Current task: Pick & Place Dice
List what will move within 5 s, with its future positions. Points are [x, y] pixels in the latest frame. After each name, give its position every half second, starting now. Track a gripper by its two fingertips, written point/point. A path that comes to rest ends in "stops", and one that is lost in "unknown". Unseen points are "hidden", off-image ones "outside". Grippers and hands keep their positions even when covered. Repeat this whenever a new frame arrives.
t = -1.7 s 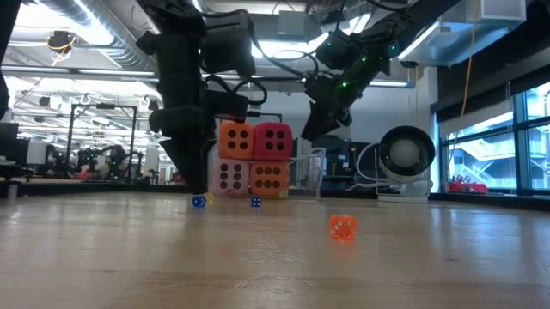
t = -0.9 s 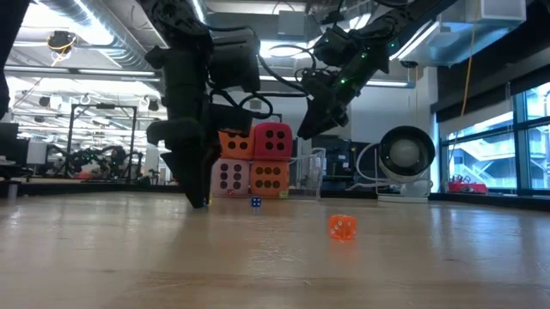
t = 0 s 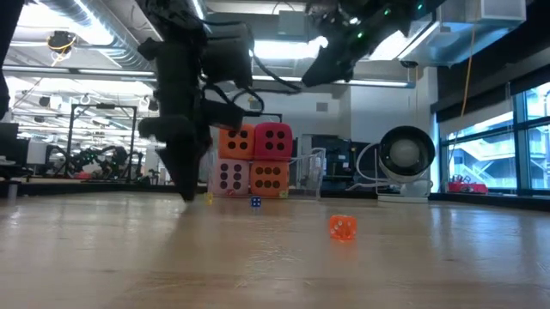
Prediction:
robot's left gripper: [192, 194]/[191, 194] [237, 123]/[238, 123] [232, 141]/[233, 142] [229, 152]/[231, 153] [230, 157]/[233, 157] [230, 160]/[233, 161] [229, 159]/[235, 161] [240, 138]/[246, 138] [237, 87]/[243, 85] [230, 89]/[236, 88] [230, 89]/[236, 88]
robot's right gripper: [302, 82]/[305, 86] [308, 75]/[310, 82] [310, 89]/[316, 97] [313, 108]/[320, 116] [308, 129]/[315, 141] [336, 145]/[335, 159] [331, 146]/[330, 167] [354, 162]/[335, 176] [361, 226]/[328, 219] [341, 225]/[323, 220] [354, 235]/[338, 230]

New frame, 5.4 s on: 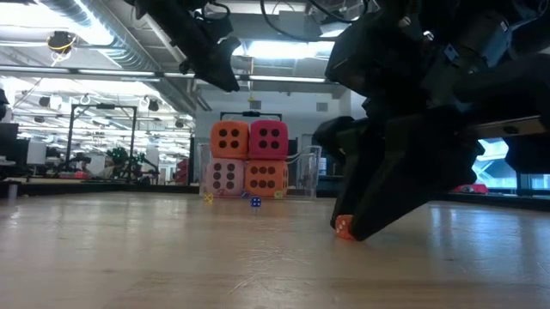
small translucent orange die: [349, 227] hidden [308, 107] hidden hidden hidden hidden hidden hidden hidden hidden
robot's left gripper: [230, 89]/[236, 88] [227, 61]/[232, 57] [212, 60]/[215, 55] [215, 64]/[219, 59] [217, 71]/[221, 65] [224, 101]/[229, 97] [223, 138]/[229, 136] [215, 166]/[224, 167] [207, 172]/[217, 175] stops
robot's right gripper: [355, 236]/[338, 230] [345, 196]/[340, 195] [303, 95]/[305, 98] [301, 138]/[302, 138] [302, 160]/[303, 160] stops

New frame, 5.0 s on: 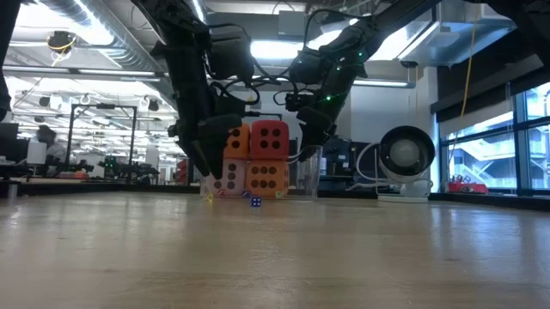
small translucent orange die: hidden hidden hidden hidden hidden [302, 132] [304, 134] [309, 140] [314, 148] stops
robot's left gripper: [207, 172]/[218, 174] [209, 171]/[222, 173] [201, 190]/[217, 192] [201, 198]/[214, 200] [203, 198]/[210, 199] stops
robot's right gripper: [300, 160]/[304, 160] [300, 160]/[305, 160] [300, 160]/[305, 160] [300, 160]/[305, 160] [300, 160]/[305, 160] [298, 140]/[298, 139] [310, 137]/[303, 137] [314, 140]/[306, 141] [323, 156]/[314, 154] [322, 155]/[308, 151] [320, 156]/[306, 146]

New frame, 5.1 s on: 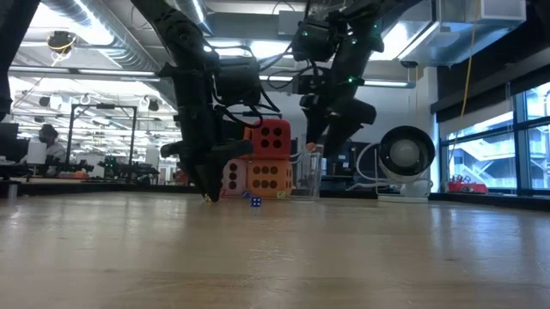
small translucent orange die: [311, 147] [307, 144] [303, 143] [293, 194] [298, 196] [298, 196] [299, 196] [303, 196] [306, 196] stops
small yellow die: [208, 197] [208, 197] [208, 197] [207, 183] [217, 154] [223, 154] [228, 160] [230, 173] [232, 186] [233, 194] [233, 194]
robot's left gripper: [204, 198]/[209, 199] [204, 198]/[208, 199] [204, 198]/[208, 199] [207, 183]/[211, 184] [216, 151]/[221, 152] [228, 150]/[234, 149] [229, 152]/[235, 151] [230, 159]/[239, 158] [235, 127]/[245, 124] [237, 110]/[246, 106] [242, 48]/[247, 43]
robot's right gripper: [323, 156]/[308, 147] [326, 156]/[304, 146] [326, 157]/[300, 145] [316, 155]/[297, 144] [289, 101]/[290, 105] [295, 52]/[302, 69] [300, 47]/[303, 73] [291, 106]/[295, 125] [289, 145]/[303, 146] [274, 116]/[284, 129] [253, 133]/[266, 139]

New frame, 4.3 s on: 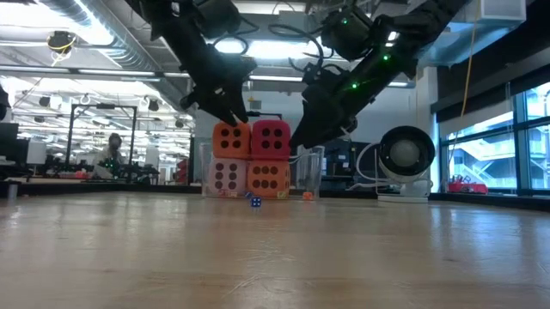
robot's left gripper: [235, 123]/[244, 119] [244, 65]/[251, 61] [216, 40]/[218, 31] [173, 46]/[171, 35] [151, 58]/[149, 47] [150, 86]/[149, 76] [150, 90]/[151, 82] [150, 92]/[150, 85] [150, 96]/[150, 88] [149, 98]/[149, 91] [148, 102]/[148, 96]
robot's right gripper: [290, 146]/[305, 147] [266, 130]/[280, 134] [251, 135]/[269, 139] [249, 180]/[265, 182] [249, 204]/[263, 203] [249, 207]/[259, 206] [254, 204]/[257, 204] [261, 101]/[264, 102] [305, 137]/[306, 137] [298, 170]/[299, 170] [299, 170]/[302, 170]

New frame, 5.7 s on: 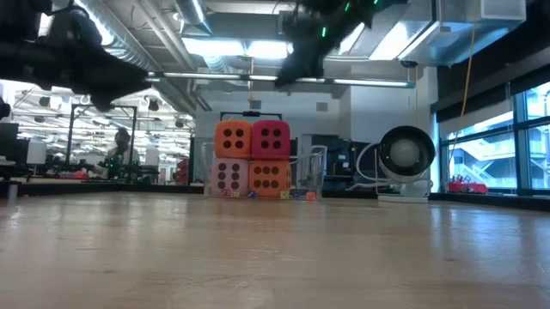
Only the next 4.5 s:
robot's left gripper: [151, 93]/[148, 84] [149, 80]/[142, 69] [149, 83]/[142, 74] stops
robot's right gripper: [276, 93]/[279, 95] [296, 23]/[296, 32] [375, 34]/[369, 45] [389, 57]/[384, 67] [396, 64]/[391, 73] [408, 54]/[404, 63] [427, 46]/[422, 55] [430, 68]/[425, 76] stops

